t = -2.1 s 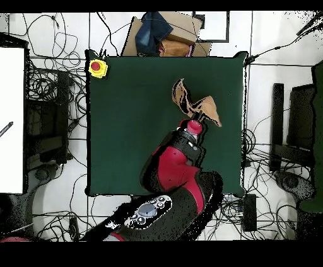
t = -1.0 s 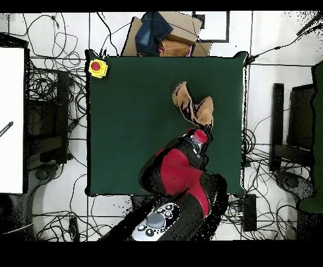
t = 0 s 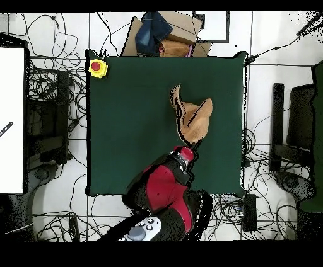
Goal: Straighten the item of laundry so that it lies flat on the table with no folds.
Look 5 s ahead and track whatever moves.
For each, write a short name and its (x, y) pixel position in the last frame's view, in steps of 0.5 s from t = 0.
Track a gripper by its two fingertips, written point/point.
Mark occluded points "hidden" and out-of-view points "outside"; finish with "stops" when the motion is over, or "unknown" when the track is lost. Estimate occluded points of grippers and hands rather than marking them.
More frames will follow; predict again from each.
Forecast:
tan towel: (192, 116) (186, 121) (185, 127) (185, 128) (185, 130) (184, 133) (184, 135) (185, 137) (185, 138) stops
gripper: (192, 145)/(192, 145) (184, 152)/(184, 152) (182, 157)/(182, 157) (183, 162)/(183, 162) (179, 166)/(179, 166) (177, 172)/(177, 172) (176, 175)/(176, 175) (178, 178)/(178, 178) (177, 180)/(177, 180) (176, 182)/(176, 182) (176, 184)/(176, 184)

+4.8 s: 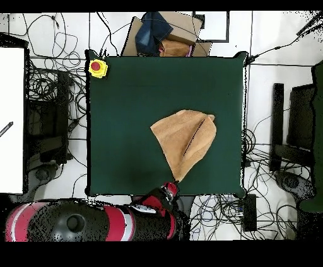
gripper: (176, 183)/(176, 183) (177, 186)/(177, 186) (178, 193)/(178, 193) (178, 193)/(178, 193) (177, 188)/(177, 188) (176, 181)/(176, 181) (176, 174)/(176, 174) (173, 175)/(180, 170) (172, 167)/(179, 161) (176, 164)/(183, 158) (183, 155)/(191, 149)

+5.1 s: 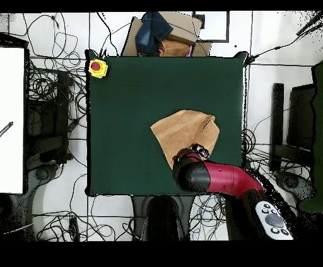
gripper: (185, 151)/(193, 145) (189, 142)/(197, 136) (197, 134)/(205, 128) (200, 125)/(208, 118) (203, 115)/(211, 108) (210, 112)/(218, 106) (211, 113)/(220, 107) (211, 118)/(219, 113) (208, 122)/(216, 117) stops

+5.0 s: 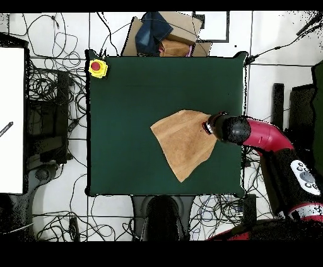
gripper: (206, 123)/(214, 118) (203, 125)/(211, 120) (204, 127)/(211, 122) (205, 131)/(212, 125) (208, 132)/(214, 126) (209, 126)/(216, 120) (210, 120)/(217, 115) (211, 117)/(218, 111) (209, 117)/(216, 112) (204, 119)/(210, 113) (200, 118)/(207, 113)

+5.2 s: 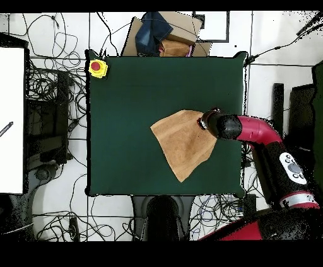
gripper: (200, 118)/(207, 113) (202, 118)/(209, 112) (204, 119)/(211, 113) (208, 125)/(214, 119) (213, 130)/(219, 124) (213, 132)/(219, 126) stops

